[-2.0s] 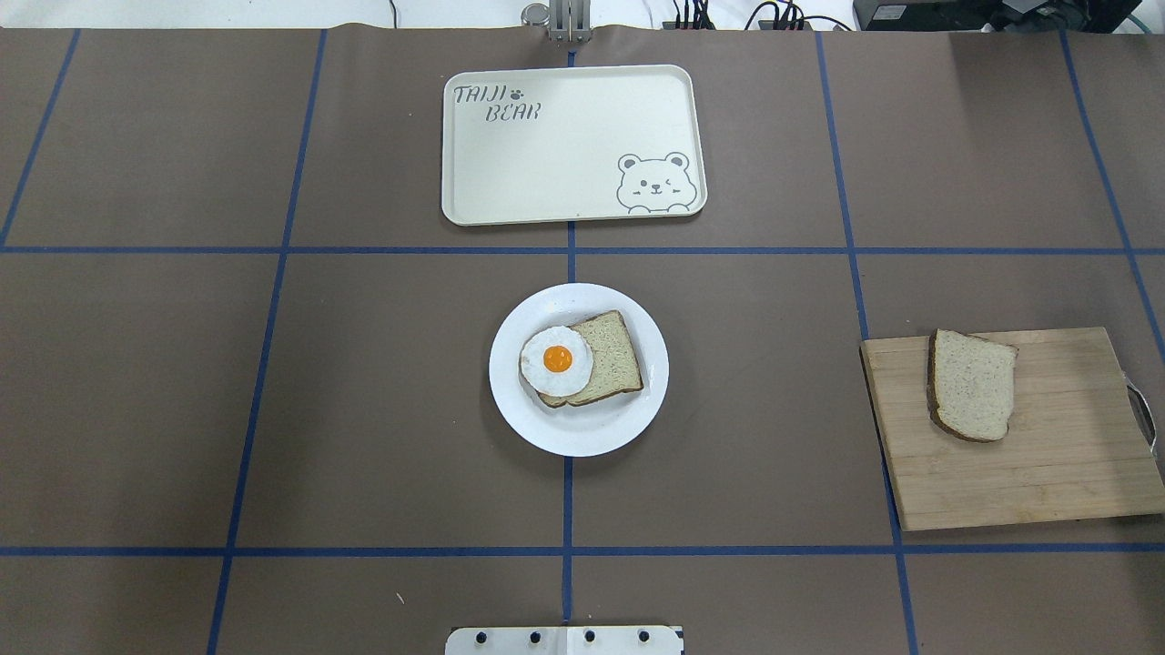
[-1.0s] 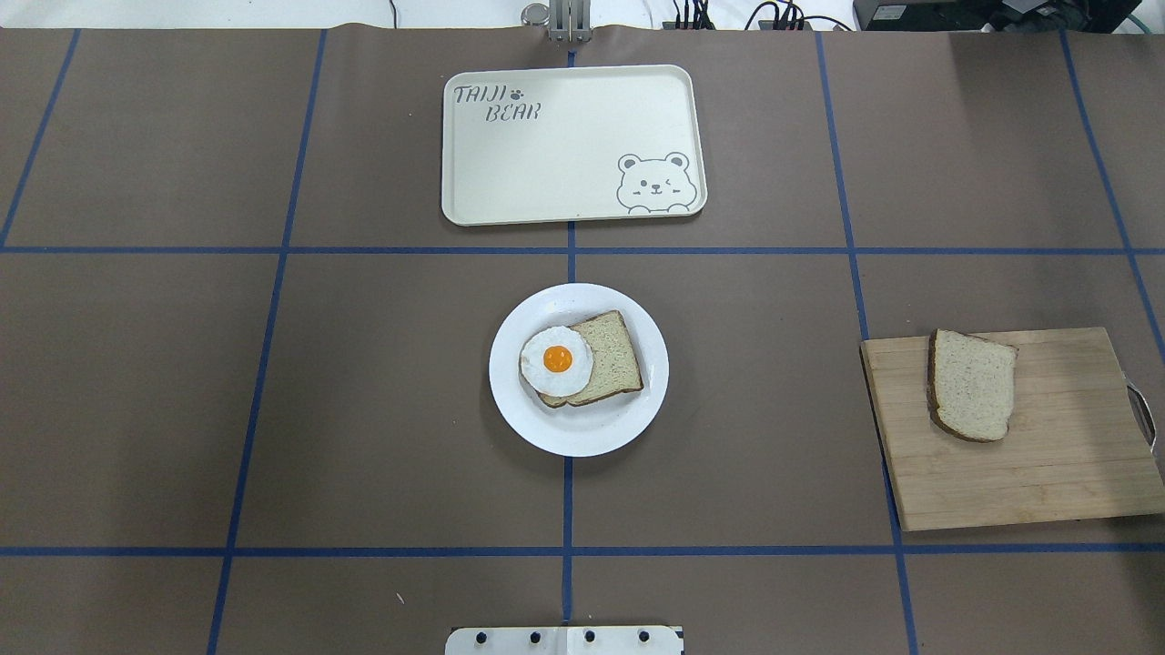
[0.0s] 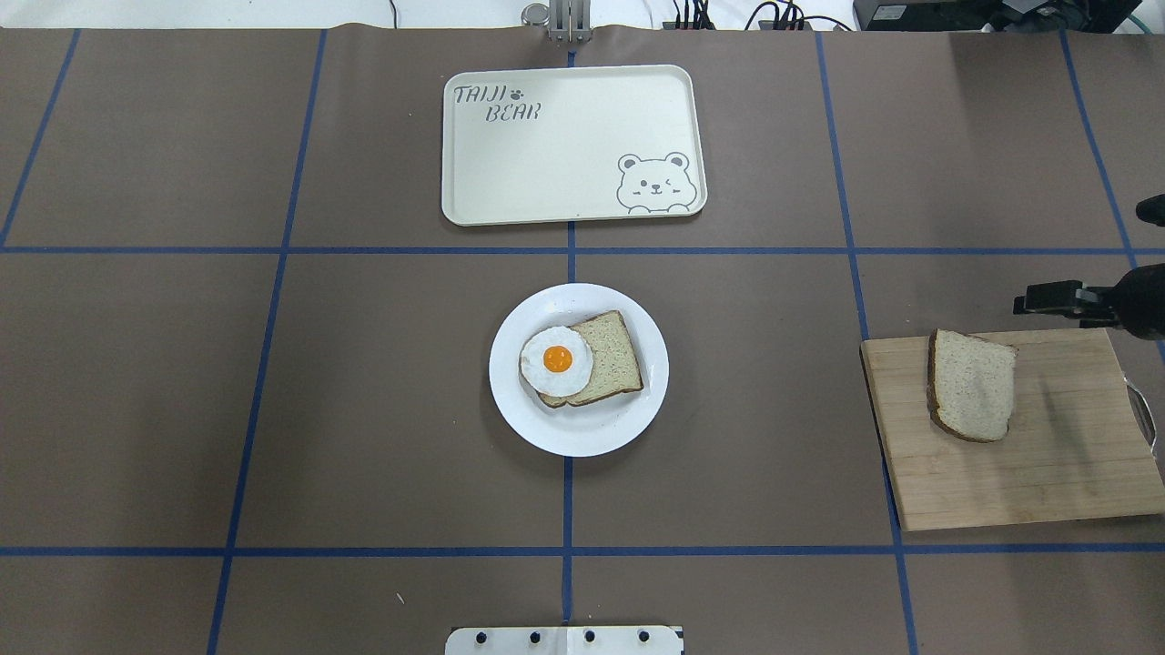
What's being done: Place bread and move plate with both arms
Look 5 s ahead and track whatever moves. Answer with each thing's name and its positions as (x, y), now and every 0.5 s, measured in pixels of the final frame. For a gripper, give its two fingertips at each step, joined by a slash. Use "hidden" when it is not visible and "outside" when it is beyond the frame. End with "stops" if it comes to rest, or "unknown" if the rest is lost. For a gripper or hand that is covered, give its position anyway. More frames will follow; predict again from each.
plain bread slice: (972, 384) (972, 384) (972, 384) (972, 385) (969, 390) (960, 396) (958, 389) (958, 379) (891, 303) (766, 264) (679, 272)
robot's right gripper: (1017, 307)/(1078, 319) (973, 333)/(1017, 344) (982, 347)/(1023, 356) (983, 355)/(1010, 361) (987, 360)/(998, 362) (990, 362)/(994, 362) (1002, 358)/(1003, 358) (1000, 338)/(1001, 339) (947, 272)/(948, 273) (817, 232)/(817, 233) (711, 259)/(711, 260)

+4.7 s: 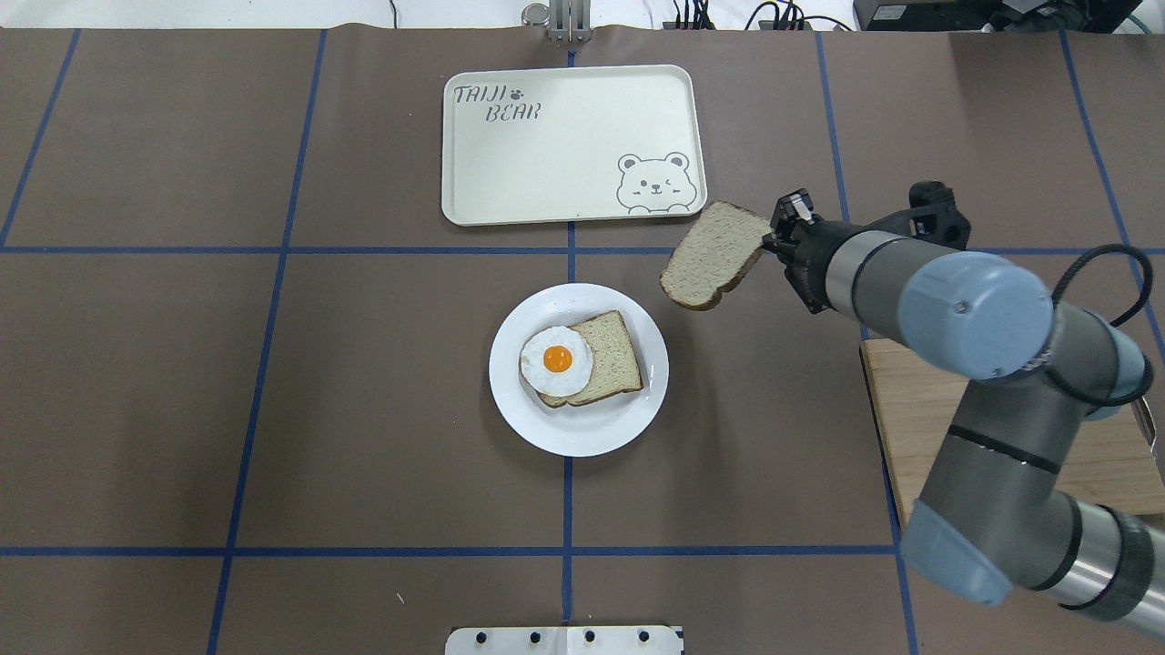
plain bread slice: (715, 255) (658, 282) (600, 309) (585, 331) (589, 342) stops
robot's left gripper: outside outside outside outside outside outside outside (74, 209)/(117, 217) (268, 292)/(310, 279) (405, 370)/(449, 354) (459, 376)/(494, 363)
robot's right gripper: (769, 239)/(769, 240) (680, 271)/(681, 273) (626, 306)/(627, 307) (625, 338)/(625, 339) (630, 332)/(647, 362) (680, 262)/(745, 306) (886, 181)/(971, 186) outside outside outside outside

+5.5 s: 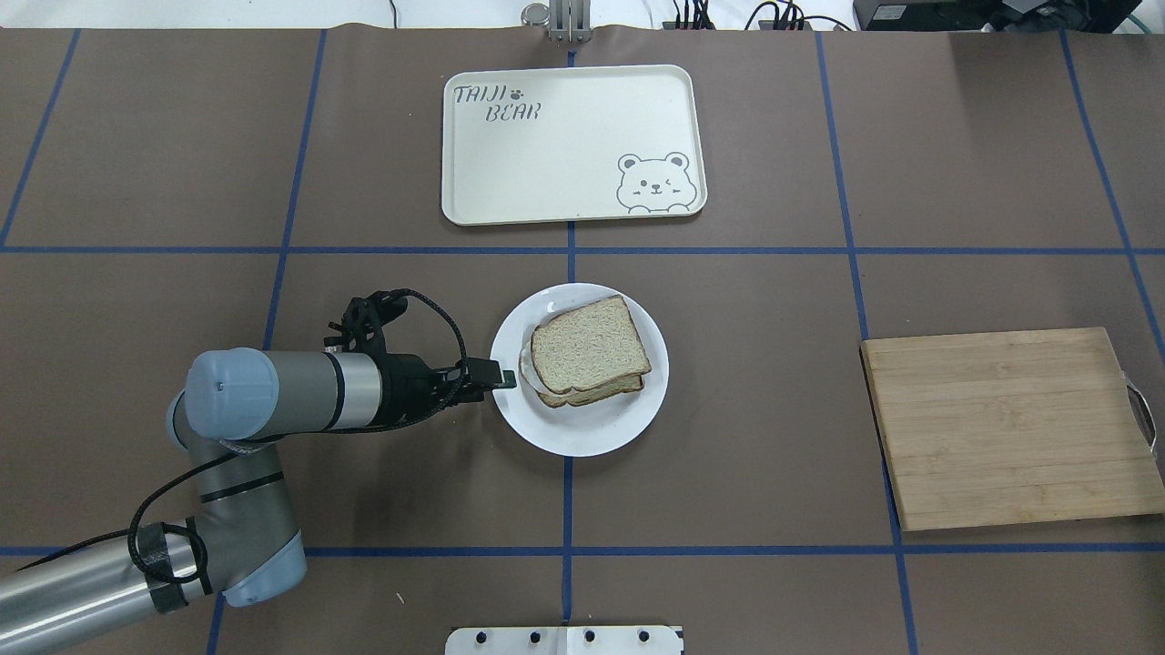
plain bread slice: (590, 346) (590, 346) (597, 343) (605, 341) (613, 341) (618, 304) (606, 210) (579, 114) stops
round white plate: (579, 369) (579, 369) (586, 367) (593, 365) (600, 365) (606, 330) (599, 237) (575, 136) stops
bread slice with dark crust: (588, 360) (588, 360) (595, 358) (603, 356) (609, 356) (616, 323) (607, 233) (582, 136) (579, 133) stops
fried egg: (557, 360) (557, 360) (564, 358) (572, 356) (578, 355) (582, 322) (574, 234) (553, 140) stops
robot's left gripper: (488, 393)/(518, 380) (502, 399)/(523, 388) (519, 397)/(536, 388) (526, 396)/(542, 387) (538, 393)/(541, 391) (554, 377)/(555, 375) (543, 274)/(544, 271) (544, 177)/(545, 174) (551, 166)/(553, 162) (539, 183)/(556, 158) (457, 234)/(502, 195)

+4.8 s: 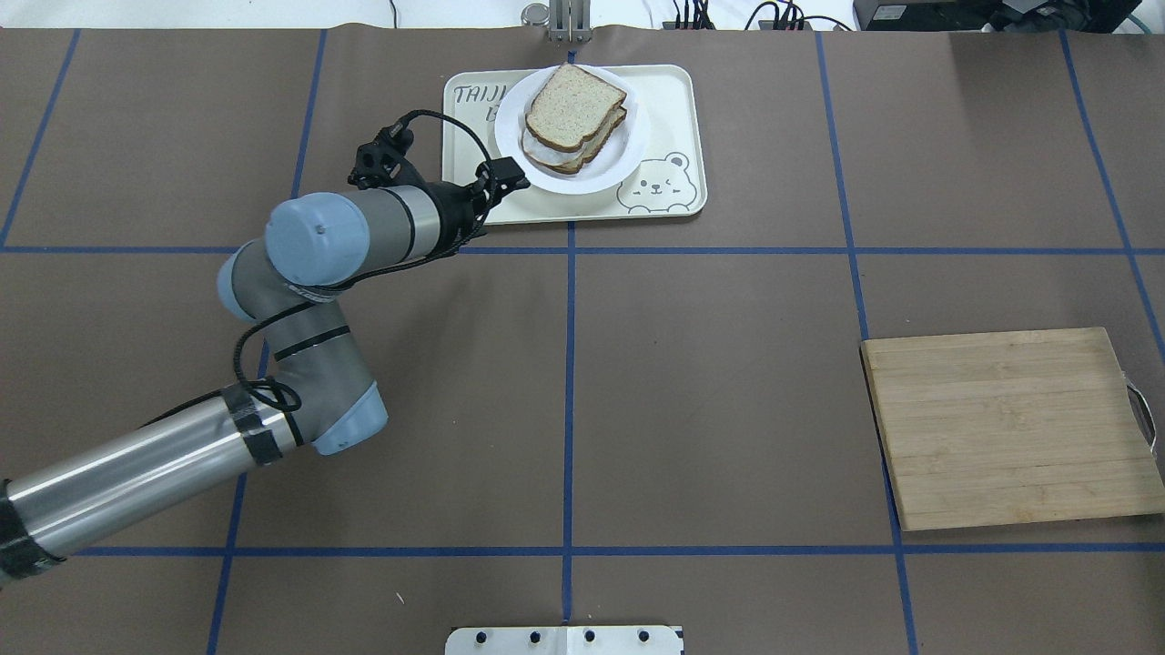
robot's left gripper: (491, 222)/(528, 181) (336, 244)/(397, 230) (85, 202)/(154, 226) outside outside outside outside stops

